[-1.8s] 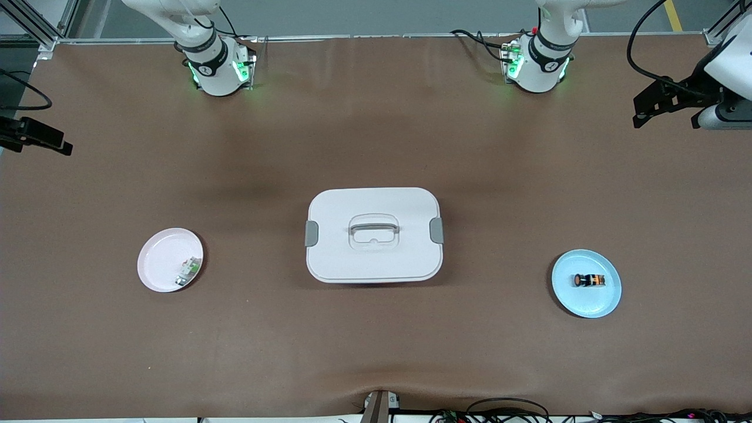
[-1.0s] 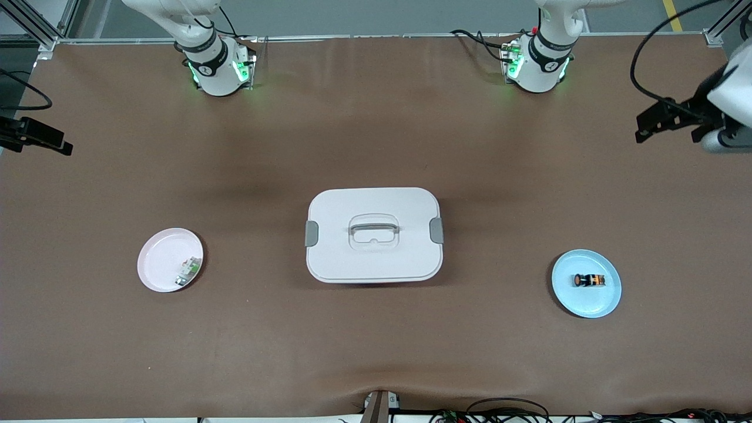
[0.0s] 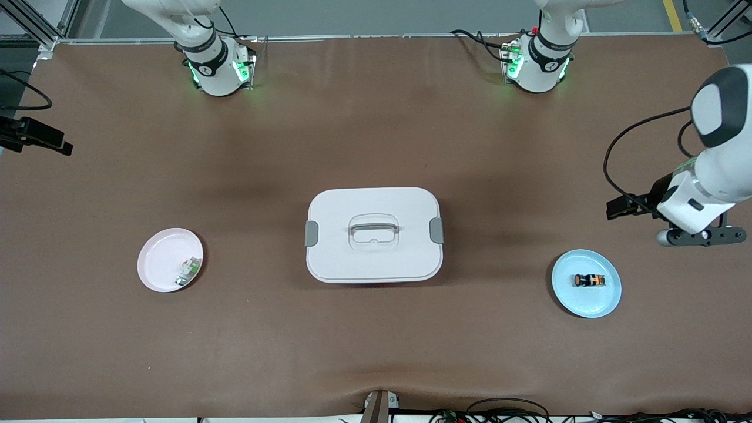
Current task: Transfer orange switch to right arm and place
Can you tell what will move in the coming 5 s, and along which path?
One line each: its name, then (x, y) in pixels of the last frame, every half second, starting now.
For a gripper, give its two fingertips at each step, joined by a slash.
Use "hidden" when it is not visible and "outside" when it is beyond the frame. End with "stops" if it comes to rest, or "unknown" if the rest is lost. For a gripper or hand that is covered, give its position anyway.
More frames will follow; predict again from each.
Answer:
orange and black switch: (590, 280) (590, 280) (590, 280) (590, 280) (590, 280) (590, 280) (590, 279) (589, 277) (589, 275) (577, 265) (536, 249)
robot's left gripper: (610, 217)/(651, 215) (594, 242)/(632, 241) (585, 261)/(619, 261) (580, 274)/(613, 274) (576, 282)/(608, 282) (575, 283)/(607, 284) (574, 283)/(604, 283) (576, 283)/(600, 283) (582, 282)/(607, 282) (573, 268)/(600, 270) (536, 250)/(561, 248)
robot's right gripper: (24, 148)/(70, 150) (24, 148)/(70, 150) (24, 148)/(70, 150) (24, 148)/(70, 150) (24, 148)/(70, 150) (24, 148)/(70, 150) (24, 148)/(70, 150) (22, 147)/(68, 150) (21, 147)/(67, 150) (23, 148)/(69, 150) (41, 158)/(86, 160)

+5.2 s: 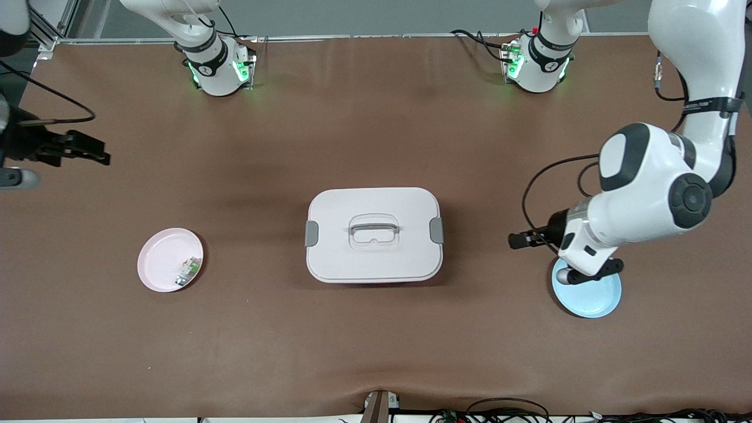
orange and black switch: (517, 242) (461, 217) (411, 196) (375, 180) (356, 172) (349, 173) (342, 166) stops
robot's left gripper: (514, 244)/(538, 239) (457, 223)/(478, 208) (397, 197)/(416, 177) (371, 190)/(386, 166) (343, 189)/(355, 164) (340, 189)/(352, 164) (331, 182)/(343, 156) (327, 180)/(338, 154) stops
robot's right gripper: (61, 162)/(106, 160) (143, 162)/(181, 161) (211, 182)/(241, 180) (255, 177)/(278, 179) (307, 151)/(332, 154) (305, 153)/(328, 158) (310, 158)/(332, 164) (326, 155)/(349, 159) (327, 154)/(351, 158) (331, 157)/(352, 160) (337, 161)/(348, 163)

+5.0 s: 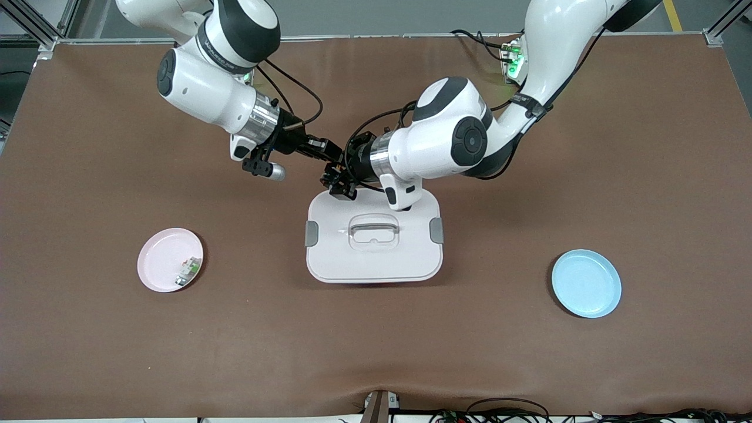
orange and black switch: (340, 162) (340, 162) (339, 162) (314, 176) (258, 186) (204, 200) (163, 227) (148, 240) (150, 248) (156, 252) (163, 255)
robot's left gripper: (326, 184)/(337, 158) (326, 184)/(337, 158) (325, 189)/(339, 153) (350, 205)/(365, 169) (396, 229)/(415, 197) (463, 250)/(489, 226) (510, 258)/(546, 243) (556, 245)/(599, 237) (585, 229)/(632, 222) (601, 219)/(649, 210) (608, 198)/(656, 190)
robot's right gripper: (337, 161)/(348, 163) (337, 161)/(348, 163) (338, 161)/(349, 162) (322, 163)/(333, 163) (252, 177)/(265, 171) (194, 197)/(208, 187) (149, 229)/(161, 217) (134, 245)/(144, 232) (135, 253)/(145, 241) (142, 258)/(150, 245) (148, 260)/(156, 248)

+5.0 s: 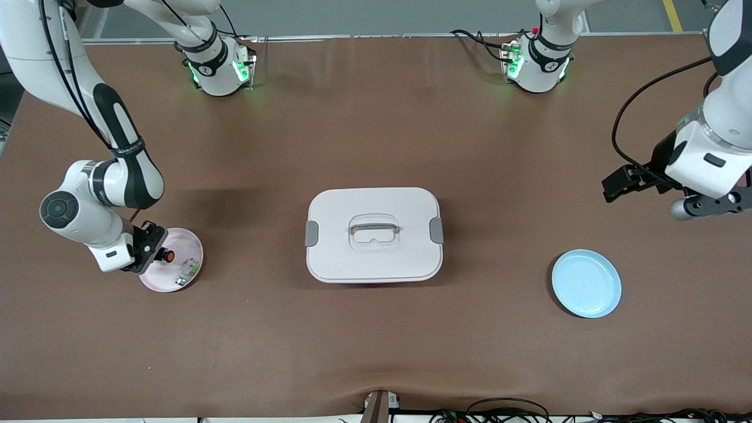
robot's left gripper: (608, 199)/(656, 190) (611, 167)/(658, 158) (615, 158)/(662, 148) (623, 154)/(671, 146) (619, 152)/(668, 144) (619, 151)/(667, 144) (621, 159)/(670, 152) stops
robot's right gripper: (148, 260)/(156, 248) (153, 261)/(160, 249) (152, 262)/(160, 249) (142, 269)/(159, 242) (139, 254)/(161, 231) (128, 246)/(159, 234) (118, 244)/(151, 242) (98, 244)/(132, 246) (80, 218)/(116, 220) (77, 186)/(115, 188) (74, 166)/(113, 168)

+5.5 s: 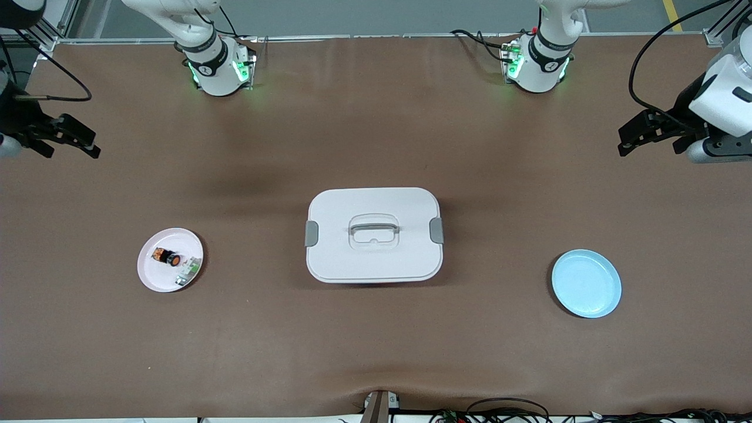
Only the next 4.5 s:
robot's right gripper: (55, 155)/(98, 156) (31, 160)/(77, 161) (26, 157)/(73, 158) (11, 154)/(59, 156) (16, 152)/(64, 154) (17, 155)/(65, 156) stops

